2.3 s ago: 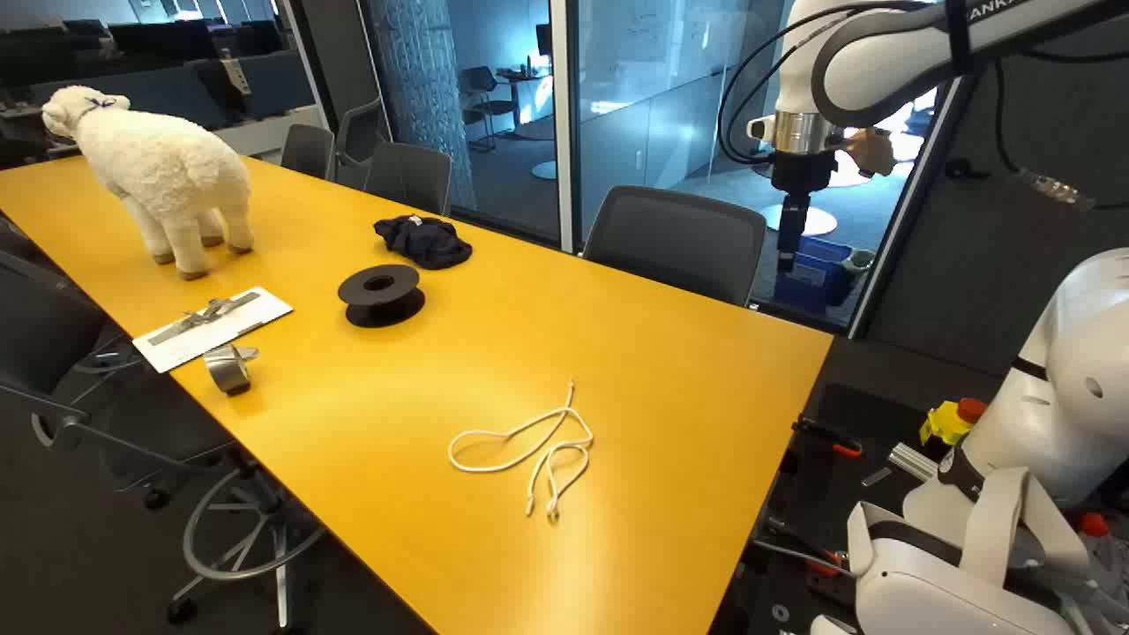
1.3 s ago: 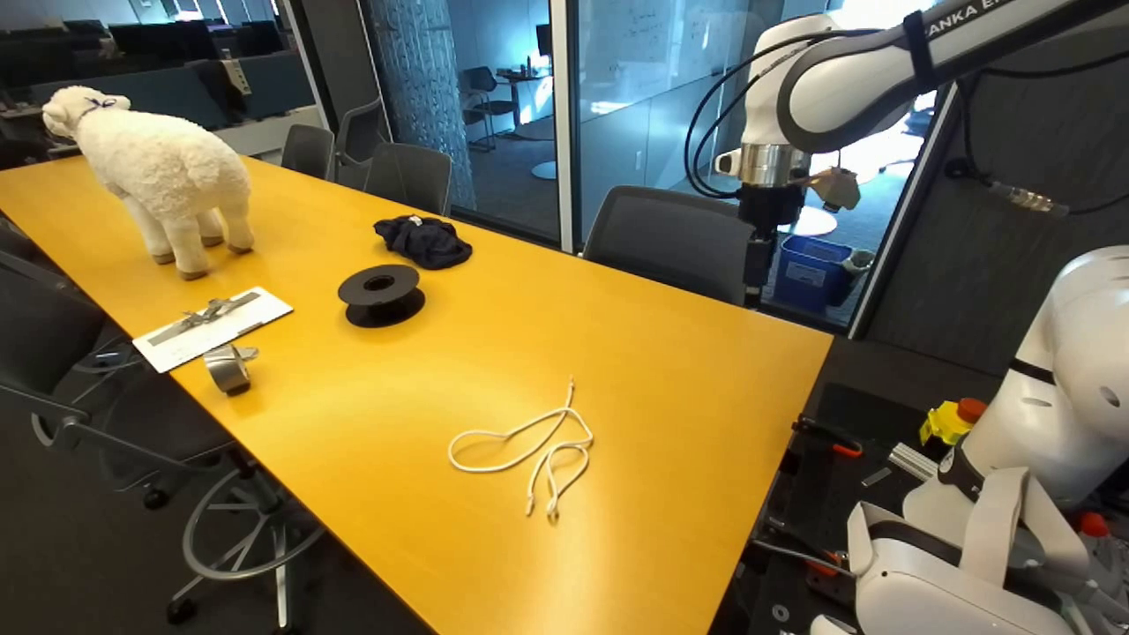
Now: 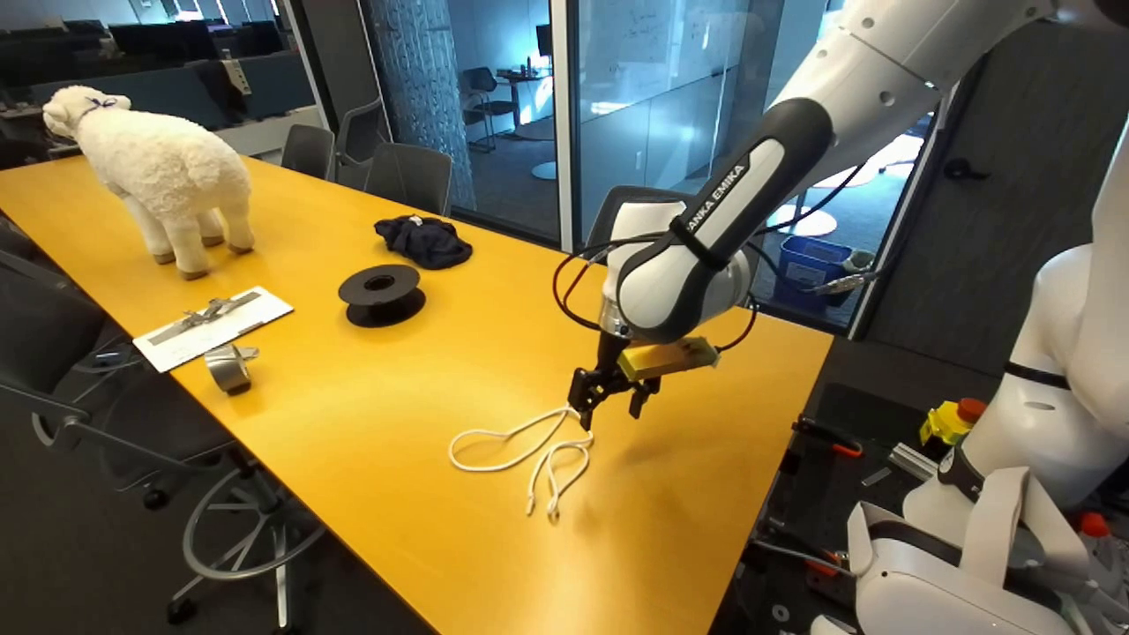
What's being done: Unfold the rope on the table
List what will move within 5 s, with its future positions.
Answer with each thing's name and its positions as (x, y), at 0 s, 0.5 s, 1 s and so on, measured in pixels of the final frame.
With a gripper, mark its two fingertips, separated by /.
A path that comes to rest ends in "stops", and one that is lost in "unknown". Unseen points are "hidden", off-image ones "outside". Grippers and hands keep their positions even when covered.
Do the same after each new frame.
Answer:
white rope: (531, 452) (531, 452) (531, 452) (531, 452) (527, 448) (523, 443) (539, 420) (596, 387) (624, 378) (648, 370) (662, 370)
gripper: (631, 416)/(587, 428) (587, 455)/(536, 461) (569, 458)/(518, 461) (559, 462)/(520, 464) (542, 463)/(532, 464) (536, 433)/(534, 433) (584, 355)/(583, 355) (668, 298)/(667, 298) (716, 289)/(715, 289) (707, 326)/(706, 326) (746, 334)/(745, 334)

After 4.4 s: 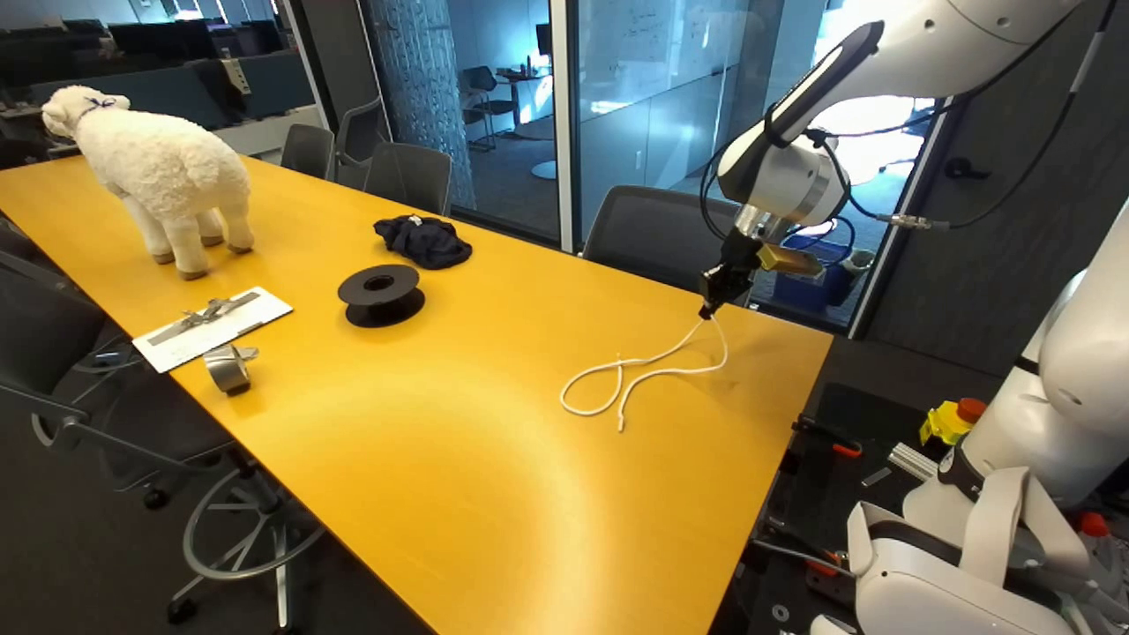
white rope: (646, 370) (659, 370) (672, 370) stops
gripper: (706, 319)/(705, 319) (737, 334)/(736, 334) (768, 337)/(764, 338) (789, 326)/(764, 334) (740, 318)/(707, 333) (668, 361)/(630, 372) (641, 380)/(599, 386) (641, 387)/(597, 387) (646, 385)/(602, 382) (647, 390)/(611, 388) (634, 388)/(622, 388)

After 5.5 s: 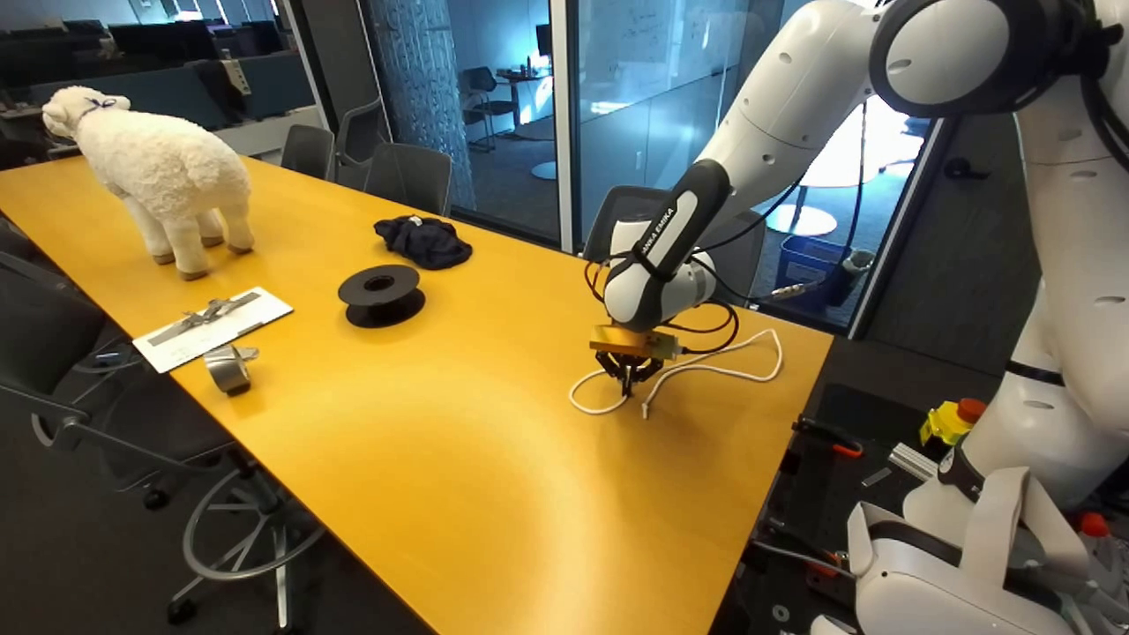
white rope: (676, 374) (659, 389) (647, 404) (648, 406) (653, 405) (655, 410) (651, 415) stops
gripper: (628, 394)/(627, 393) (604, 432)/(603, 432) (585, 471)/(583, 471) (595, 464)/(594, 463) (634, 452)/(633, 451) (632, 467)/(630, 466) (615, 472)/(612, 472) (625, 475)/(611, 474) (656, 453)/(610, 461) (691, 351)/(645, 372) (747, 263)/(719, 292)

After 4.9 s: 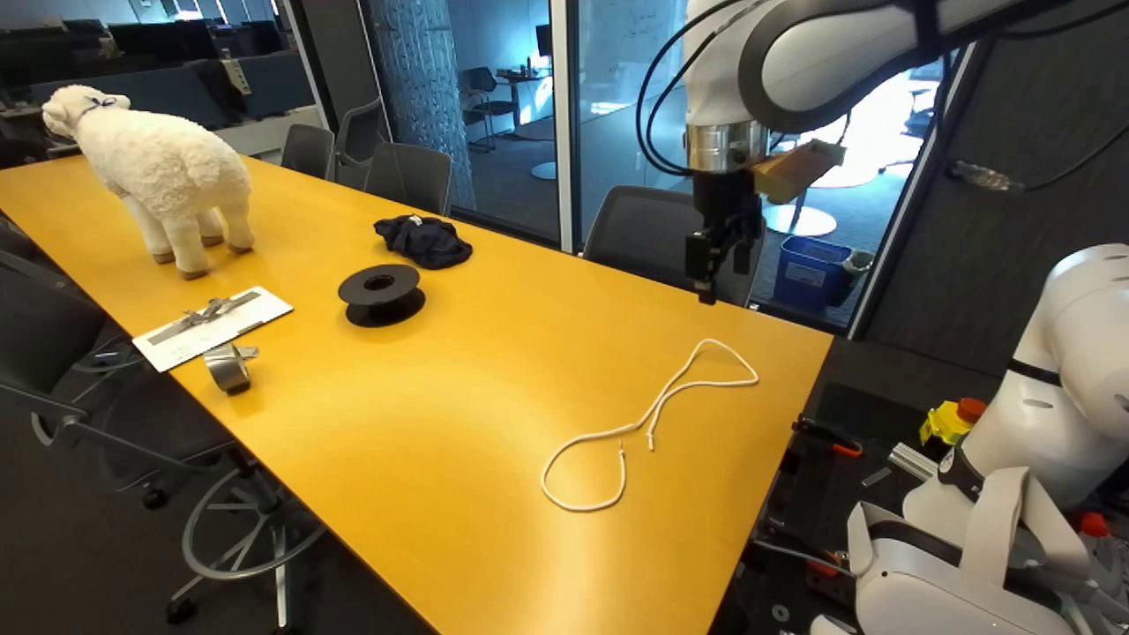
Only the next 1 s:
gripper: (739, 273)/(708, 301) (774, 237)/(767, 266) (786, 244)/(791, 270)

